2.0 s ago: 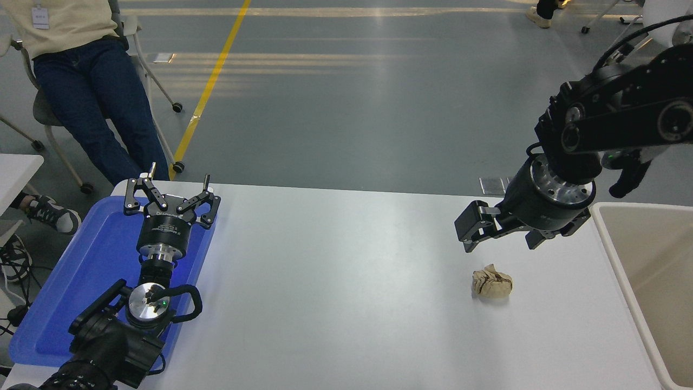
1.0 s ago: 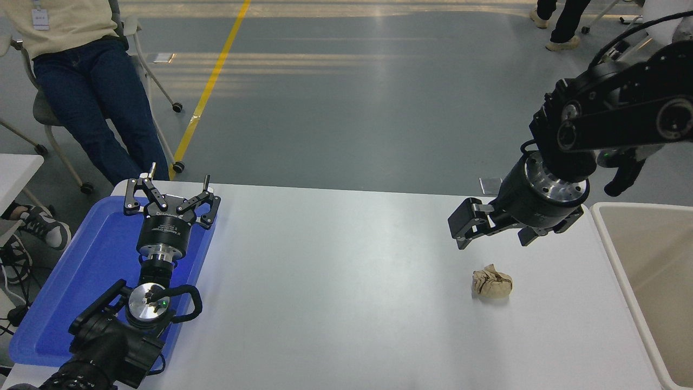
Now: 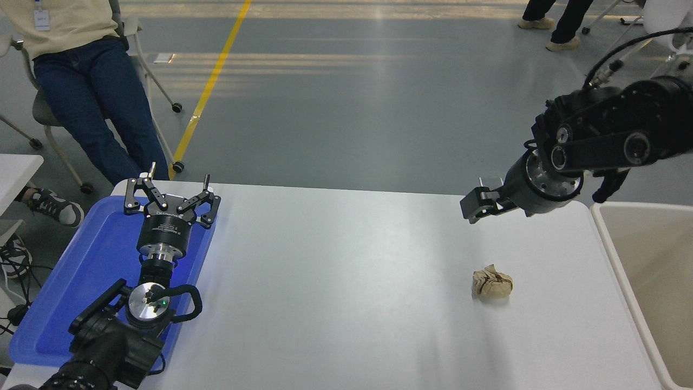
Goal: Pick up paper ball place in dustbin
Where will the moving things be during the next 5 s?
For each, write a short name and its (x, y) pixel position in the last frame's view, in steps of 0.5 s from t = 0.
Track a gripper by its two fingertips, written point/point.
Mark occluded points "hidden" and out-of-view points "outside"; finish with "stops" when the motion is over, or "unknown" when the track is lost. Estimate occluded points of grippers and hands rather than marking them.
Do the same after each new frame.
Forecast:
crumpled brown paper ball: (493, 284) (493, 284) (493, 284) (493, 284) (492, 284) (489, 281) (491, 268) (506, 230) (524, 201) (531, 191) (564, 192)
robot's right gripper: (475, 215)/(526, 210) (477, 228)/(523, 224) (478, 253)/(521, 250) (474, 268)/(515, 267) (477, 276)/(512, 276) (487, 280)/(487, 280) (488, 265)/(488, 265) (508, 219)/(508, 219) (522, 189)/(522, 189) (528, 176)/(528, 176) (554, 182)/(554, 182)

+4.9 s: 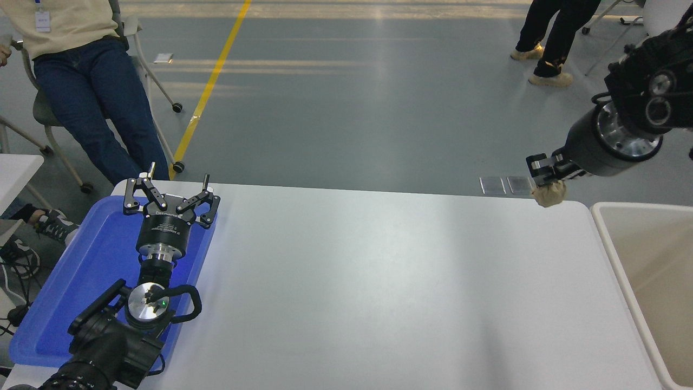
crumpled brown paper ball: (549, 192) (627, 194) hidden hidden hidden hidden (679, 288) (665, 296) hidden hidden hidden
robot's right gripper: (543, 179)/(543, 179) (614, 183)/(614, 183) outside outside outside outside (680, 286)/(689, 290) (653, 284)/outside (664, 272)/outside (655, 204)/(685, 239) (604, 135)/(597, 176)

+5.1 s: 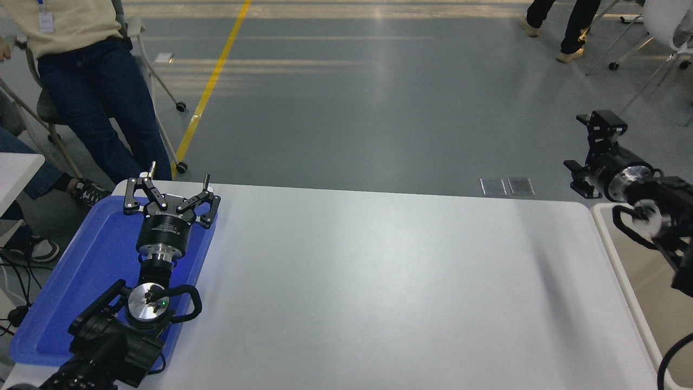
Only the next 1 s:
robot's right gripper: (587, 121)/(575, 163) (512, 108)/(479, 145) (491, 135)/(452, 164)

